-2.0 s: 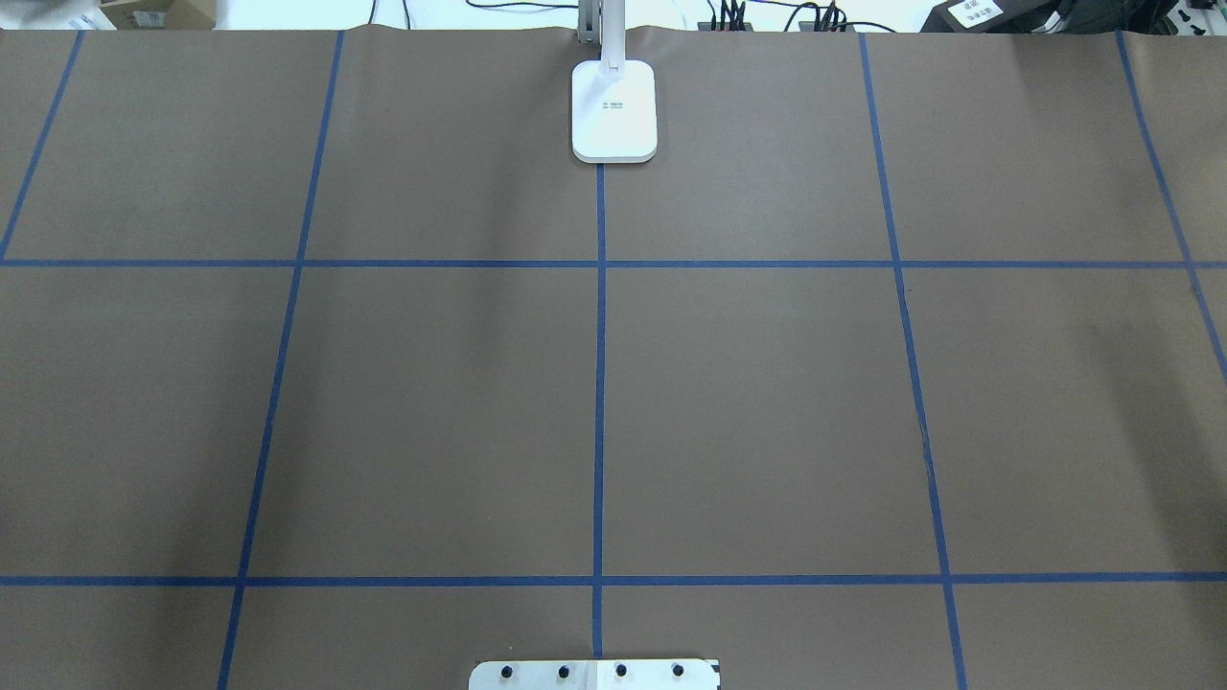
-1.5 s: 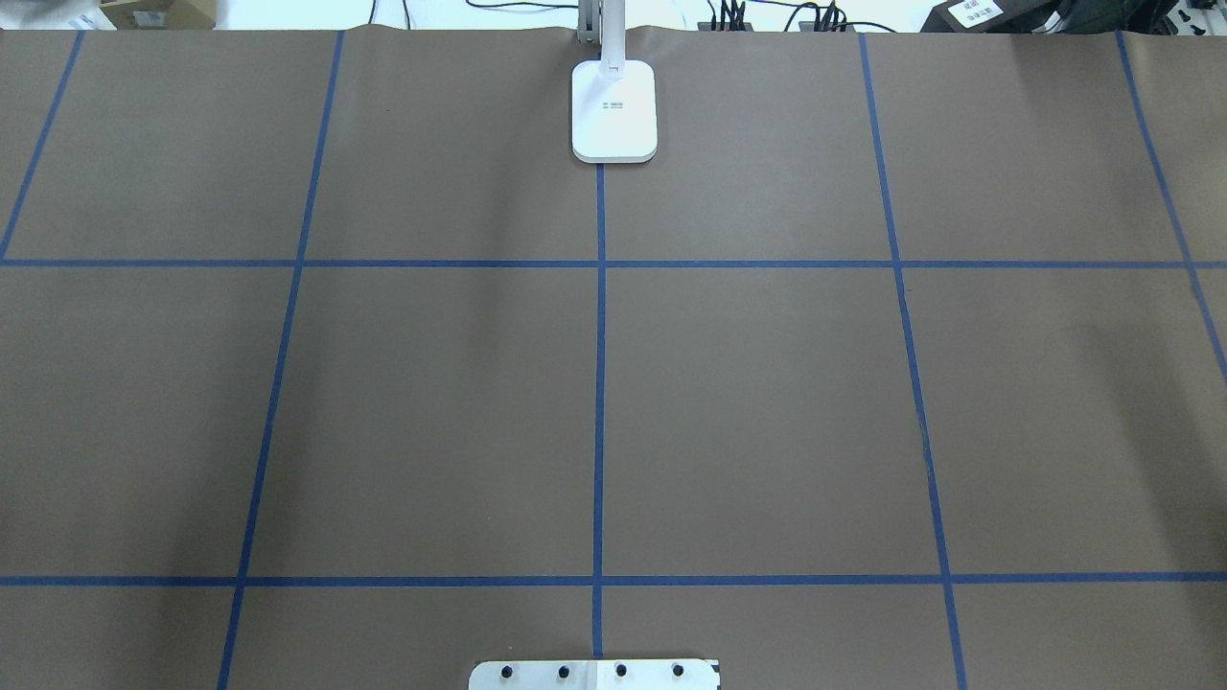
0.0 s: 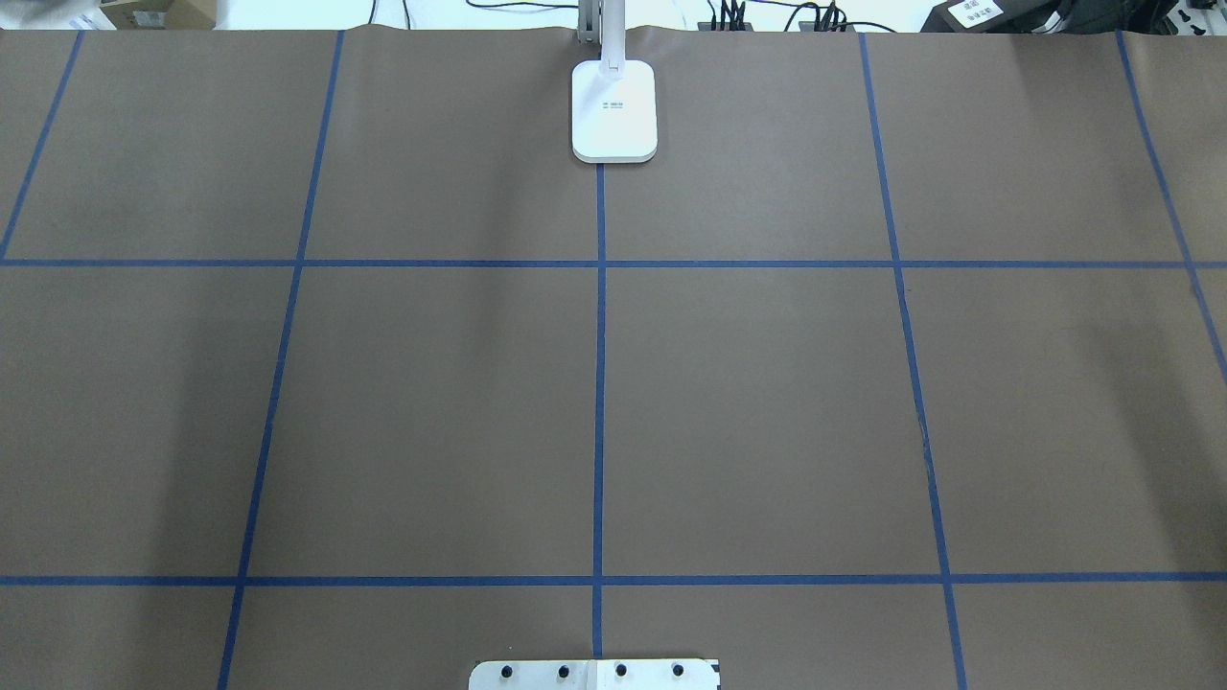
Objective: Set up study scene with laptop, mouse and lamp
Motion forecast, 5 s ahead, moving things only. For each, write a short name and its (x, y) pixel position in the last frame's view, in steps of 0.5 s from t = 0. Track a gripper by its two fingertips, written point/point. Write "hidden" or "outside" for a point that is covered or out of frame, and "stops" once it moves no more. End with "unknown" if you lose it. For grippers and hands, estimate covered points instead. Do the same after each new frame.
grey open laptop: hidden hidden hidden hidden hidden hidden hidden hidden (19, 314) (135, 284) (261, 251)
robot's left gripper: outside outside outside outside outside outside outside outside outside outside (118, 38)/(120, 33)

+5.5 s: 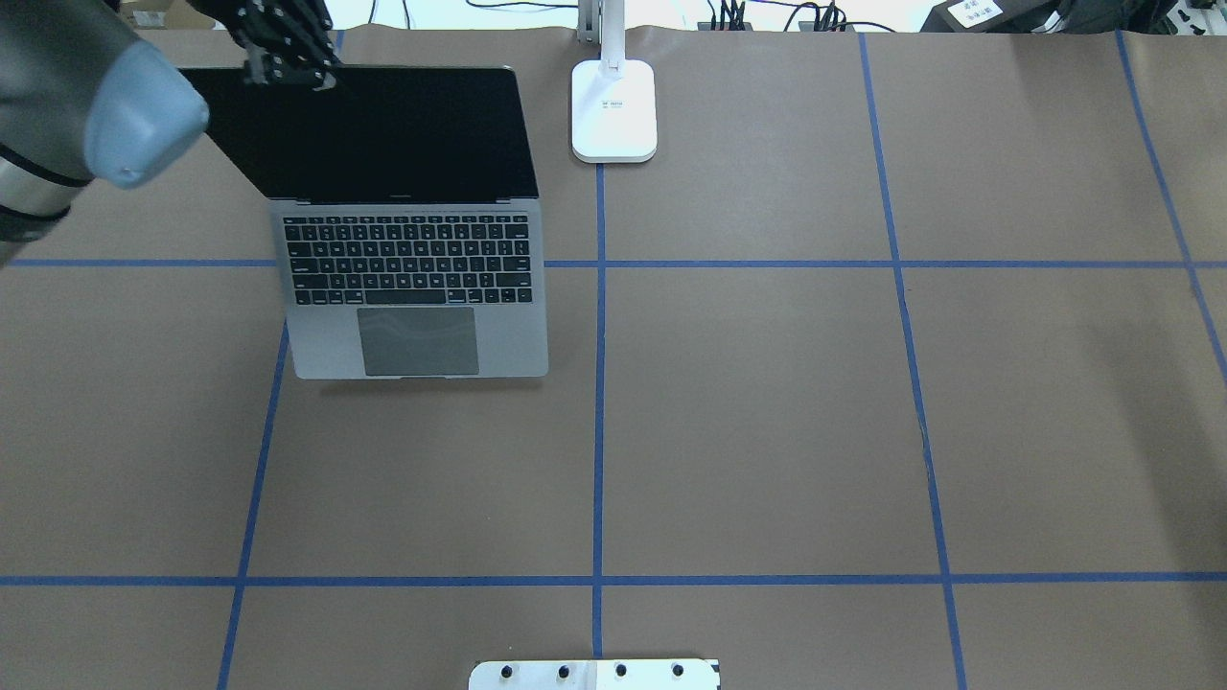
grey open laptop: (395, 217) (457, 234) (467, 246) stops
robot's left gripper: (353, 97)/(353, 93) (436, 117)/(437, 113) (452, 132)/(453, 128) (456, 143)/(457, 139) (455, 157)/(459, 122) (421, 146)/(435, 69) (235, 168)/(279, 84) outside/(55, 154) outside outside outside

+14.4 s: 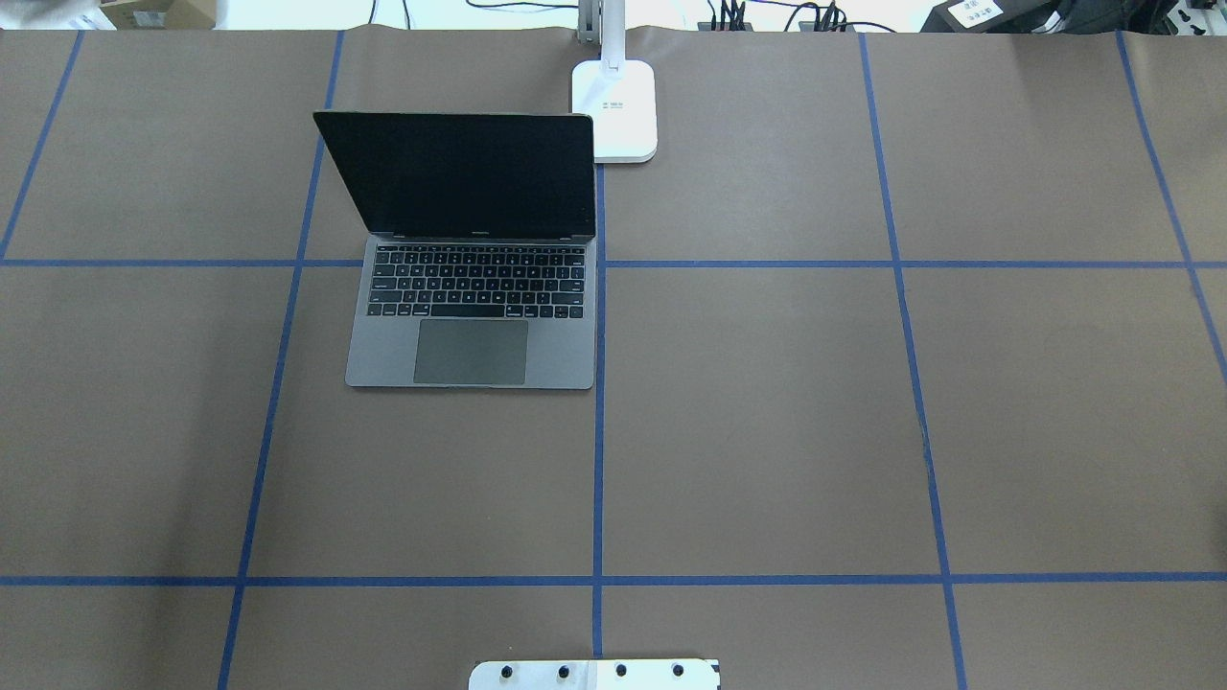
black mouse pad: hidden hidden hidden hidden hidden (1080, 399) (959, 309) (841, 297) (757, 298) (716, 310) (707, 301)
robot's right gripper: outside outside outside outside outside (1126, 370)/(1126, 370) (1009, 279)/(1010, 280) (860, 274)/(860, 275) (771, 314)/(771, 315) (719, 293)/(719, 294) (705, 251)/(705, 252)

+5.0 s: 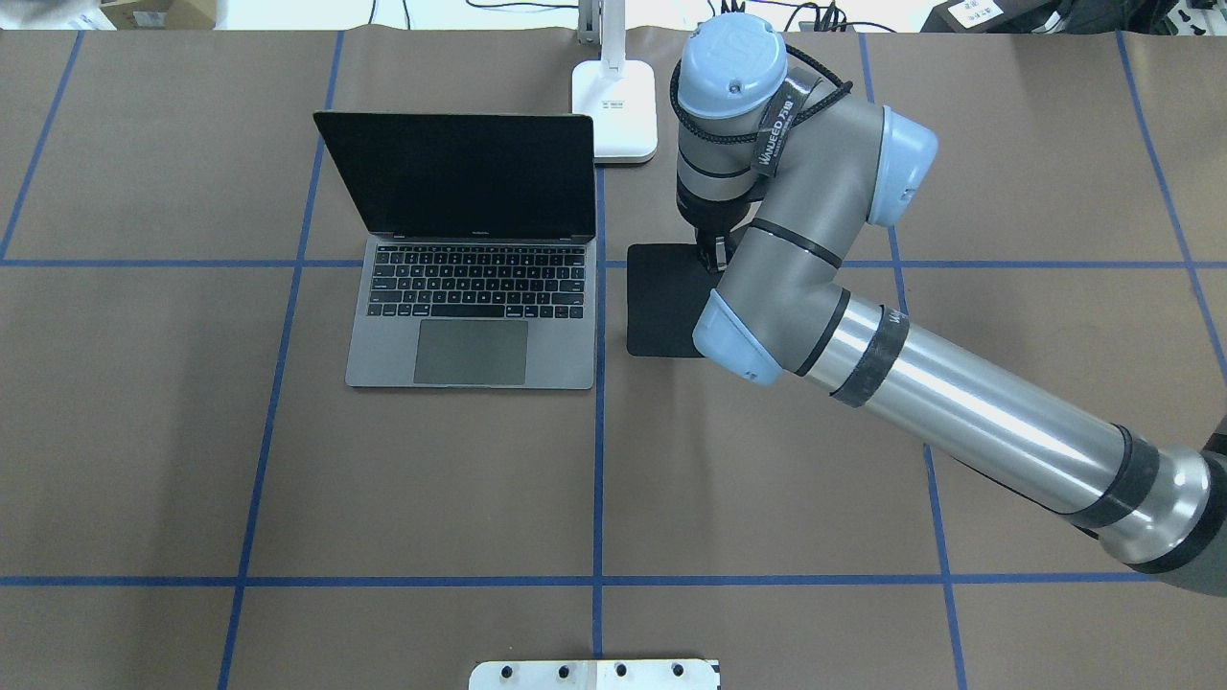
black mouse pad: (707, 301) (691, 288) (685, 283) (686, 295) stops
robot's right gripper: (705, 252)/(705, 252) (688, 237)/(688, 237) (680, 229)/(680, 231) (664, 193)/(673, 245) (712, 182)/(748, 245) (835, 209)/(904, 251) (1018, 247)/(1105, 258) (1201, 287)/outside outside stops

